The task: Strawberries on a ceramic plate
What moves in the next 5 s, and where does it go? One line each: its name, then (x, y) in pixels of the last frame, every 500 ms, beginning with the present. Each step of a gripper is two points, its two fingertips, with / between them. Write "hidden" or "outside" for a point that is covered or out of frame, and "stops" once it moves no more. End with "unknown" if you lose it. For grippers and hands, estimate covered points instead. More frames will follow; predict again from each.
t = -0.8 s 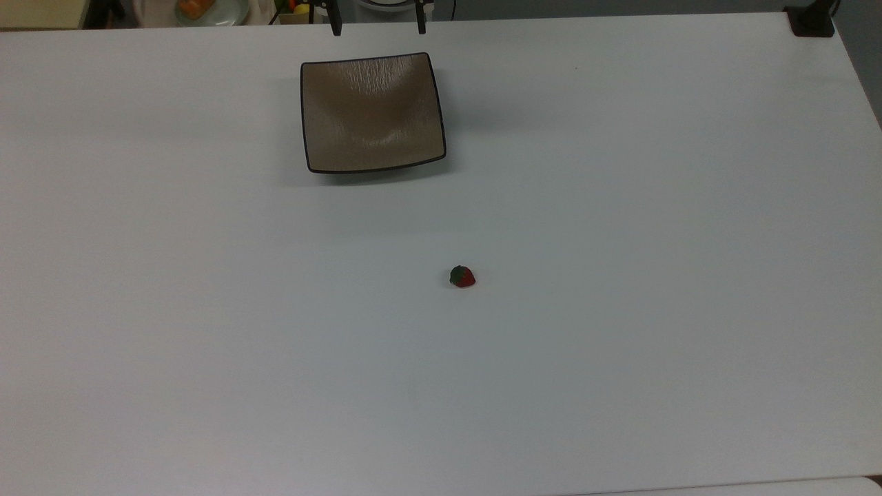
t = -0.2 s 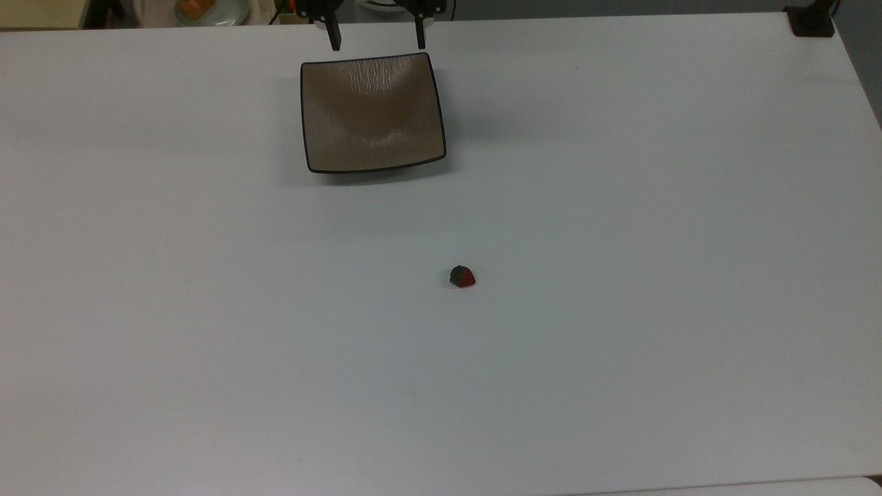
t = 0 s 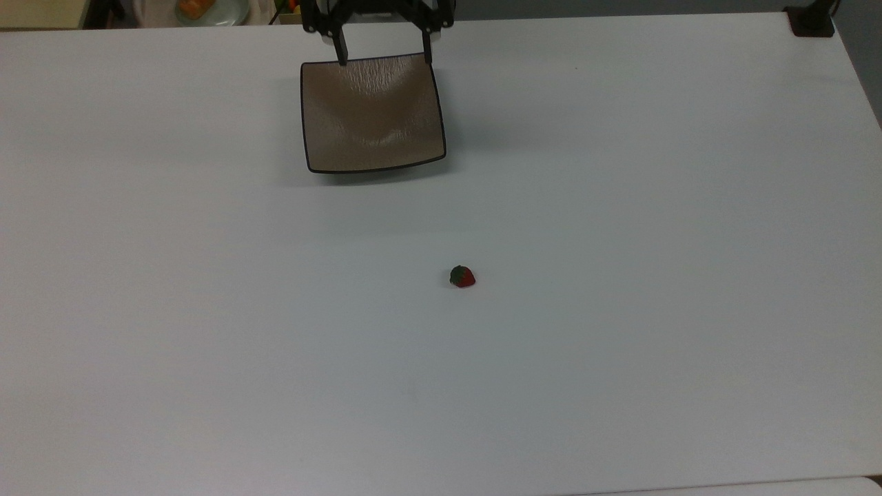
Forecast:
small red strawberry: (463, 277) (463, 277) (463, 277) (463, 277) (463, 277) (463, 277) (463, 277) (463, 277) (445, 242) (417, 175) hidden
black two-finger gripper: (343, 65)/(429, 62) (387, 143)/(470, 138) (412, 188)/(490, 181) (429, 234)/(502, 226) (424, 268)/(494, 260) (426, 281)/(491, 272) (442, 288)/(484, 281) (450, 289)/(479, 285) (432, 255)/(460, 251) (404, 188)/(433, 183) (383, 120)/(412, 113)

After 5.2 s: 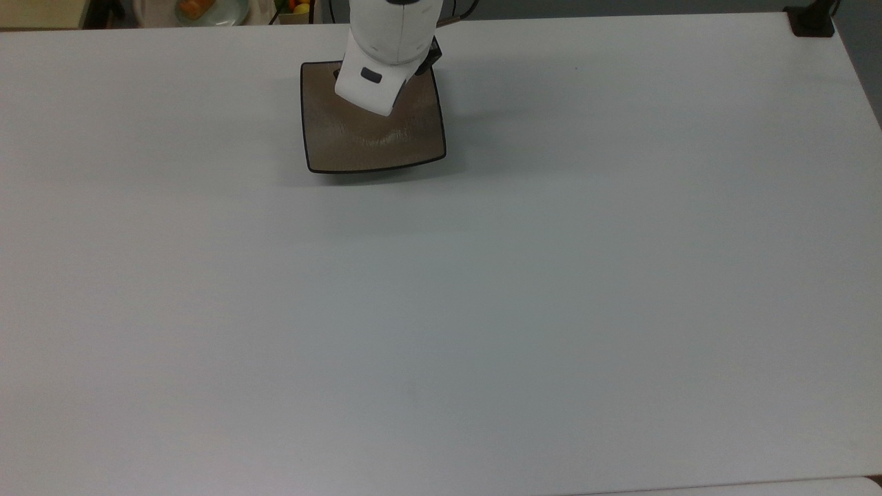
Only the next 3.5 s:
black two-finger gripper: (378, 96)/(405, 90) (381, 108)/(410, 101) (376, 119)/(412, 110) (357, 126)/(416, 106) (347, 105)/(417, 89) (344, 62)/(424, 52) (350, 36)/(434, 25) outside

